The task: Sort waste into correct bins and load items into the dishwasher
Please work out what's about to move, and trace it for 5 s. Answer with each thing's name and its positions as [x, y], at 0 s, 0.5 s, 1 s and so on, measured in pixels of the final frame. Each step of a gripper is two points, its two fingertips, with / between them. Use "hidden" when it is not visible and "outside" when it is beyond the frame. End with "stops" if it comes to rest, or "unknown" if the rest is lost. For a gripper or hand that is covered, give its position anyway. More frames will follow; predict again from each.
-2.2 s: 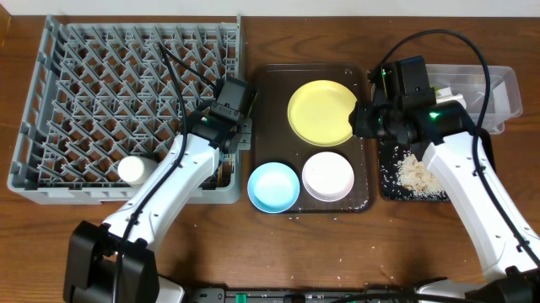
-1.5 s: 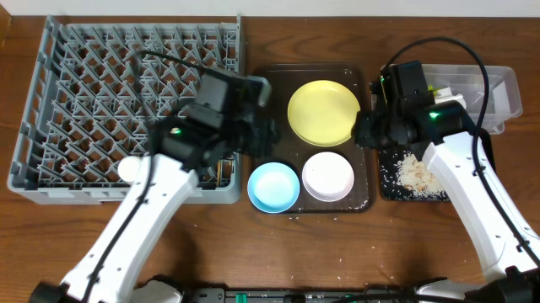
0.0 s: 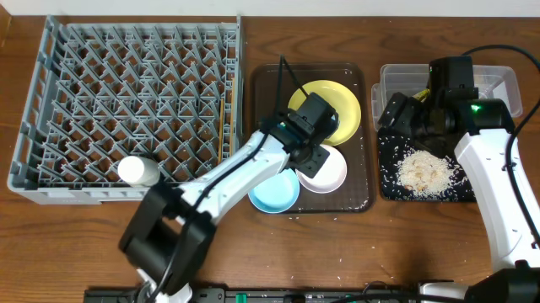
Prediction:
pink bowl: [321, 169] [321, 164] [321, 158] [249, 142] [178, 125] [106, 109] [133, 105] [147, 103] stops
robot's left gripper: [302, 150]/[319, 163] [306, 165]/[308, 166] [298, 139]/[299, 140] [161, 95]/[163, 95] [105, 97]/[106, 98] [92, 105]/[93, 105] [121, 98]/[122, 98] [131, 97]/[132, 97] [119, 103]/[120, 103] [128, 105]/[131, 106] [126, 100]/[127, 101]

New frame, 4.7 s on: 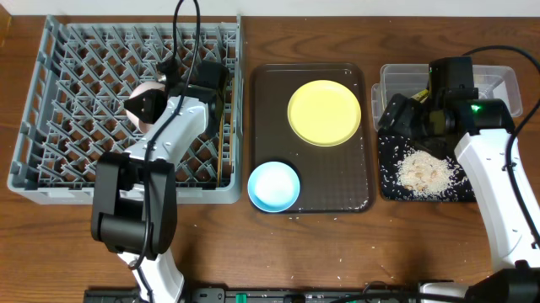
pink bowl: [147, 106] [142, 101] [145, 95] [156, 104] [162, 114] [164, 118] stops
light blue bowl: [273, 187] [273, 187] [273, 187] [273, 187] [273, 187] [273, 187] [273, 187] [273, 187] [270, 189] [280, 186] [291, 183]
robot's left gripper: [127, 105]/[129, 106] [124, 98]/[125, 98] [128, 99]/[130, 99] [129, 108]/[138, 111] [161, 105]/[174, 112] [186, 107]/[203, 112] [255, 158]/[273, 162] [257, 191]/[275, 196] [249, 192]/[266, 197] [295, 181]/[312, 186] [273, 165]/[293, 169]

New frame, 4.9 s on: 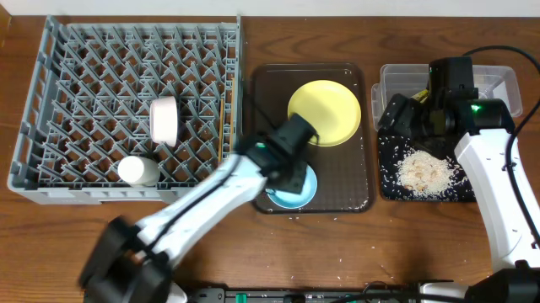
light blue bowl: [291, 183] [291, 183] [298, 181] [235, 133] [156, 120] [88, 110] [71, 113] [78, 106] [78, 97] [82, 97] [92, 100]
robot's left gripper: [281, 176]/[300, 181] [266, 171]/[285, 175] [276, 176]/[277, 176] [196, 126]/[198, 126] [78, 101]/[80, 101] [74, 108]/[75, 108] [54, 114]/[56, 114] [67, 107]/[68, 107] [64, 97]/[66, 97] [66, 97]/[67, 98] [70, 101]/[71, 101]

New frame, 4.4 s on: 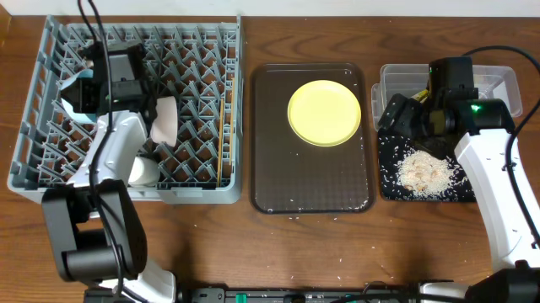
light blue bowl: [80, 97] [90, 100] [99, 103] [108, 106] [117, 107] [126, 108] stops
robot's left gripper: [64, 95]/[65, 95] [67, 102]/[68, 102] [82, 98]/[86, 100] [88, 91]/[110, 97] [92, 77]/[120, 82] [74, 75]/[112, 73] [82, 99]/[84, 99] [106, 100]/[108, 99] [112, 116]/[113, 115] [99, 104]/[102, 102] [101, 102]/[103, 102]

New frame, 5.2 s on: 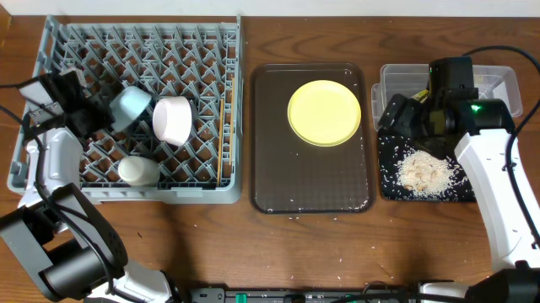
robot's left gripper: [105, 109]/[107, 108] [106, 121]/[108, 120] [94, 107]/[100, 105] [120, 101]/[128, 98] [129, 99]/[135, 98] [88, 92]/[100, 89] [102, 113]/[109, 111] [108, 113]/[115, 111] [110, 98]/[120, 96] [128, 68]/[130, 67] [137, 80]/[139, 80]

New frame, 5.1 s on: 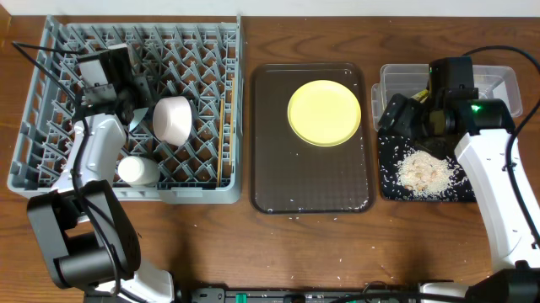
light blue bowl: [129, 110] [127, 112] [129, 111] [132, 114] [135, 118] [132, 120] stops
robot's left gripper: [138, 83]/[139, 83] [132, 91]/[134, 91] [133, 85]/[135, 85] [136, 81]/[139, 80] [125, 99]/[126, 99] [118, 95]/[122, 94] [108, 115]/[111, 114] [99, 119]/[100, 118] [105, 112]/[106, 111] [109, 112]/[111, 111] [107, 104]/[108, 103]

